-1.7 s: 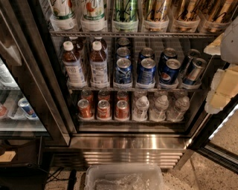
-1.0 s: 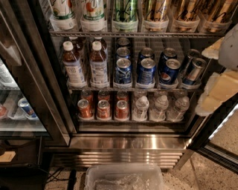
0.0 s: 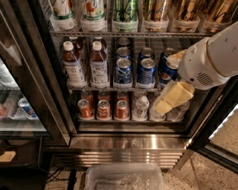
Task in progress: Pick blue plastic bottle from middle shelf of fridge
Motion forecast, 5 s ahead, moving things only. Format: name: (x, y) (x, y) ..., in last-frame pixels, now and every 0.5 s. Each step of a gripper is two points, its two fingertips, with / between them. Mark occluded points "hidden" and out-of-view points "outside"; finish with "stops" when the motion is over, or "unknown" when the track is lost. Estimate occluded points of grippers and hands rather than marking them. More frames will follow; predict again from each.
robot gripper: (152, 113)/(167, 59) (128, 124)/(149, 74) (111, 126)/(134, 77) (102, 125)/(126, 76) (97, 124)/(124, 76) (87, 121)/(119, 78) (79, 118)/(117, 80) (73, 115)/(116, 82) (75, 112)/(119, 81) (77, 110)/(121, 81) (75, 110)/(118, 81)

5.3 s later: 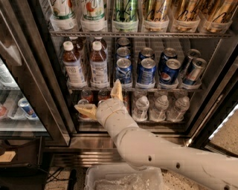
robot gripper: (75, 106)/(118, 79) (73, 100)/(116, 77) (74, 93)/(110, 75) (76, 89)/(108, 74) (79, 85)/(109, 73) (81, 83)/(110, 71) (84, 78)/(109, 70) (84, 76)/(109, 69) (84, 75)/(110, 68) (86, 72)/(110, 67) (88, 69)/(110, 66)

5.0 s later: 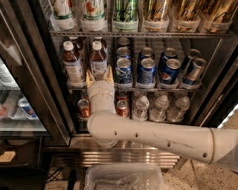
tea bottle with blue label: (99, 66) (99, 65) (99, 64) (99, 64) (100, 64) (100, 65) (97, 68) (107, 67) (119, 66) (132, 65) (141, 63)
tea bottle with blue label: (100, 56) (100, 56) (100, 56) (100, 56) (100, 56) (99, 58) (98, 62) (98, 64) stops
robot gripper: (88, 69)/(110, 66) (89, 69)/(110, 65) (89, 68)/(109, 65) (89, 68)/(110, 64) (89, 66)/(110, 64) (88, 65)/(110, 63) (84, 67)/(108, 64) (91, 69)/(118, 67) (102, 70)/(130, 70) (116, 70)/(142, 71) (126, 69)/(152, 70)

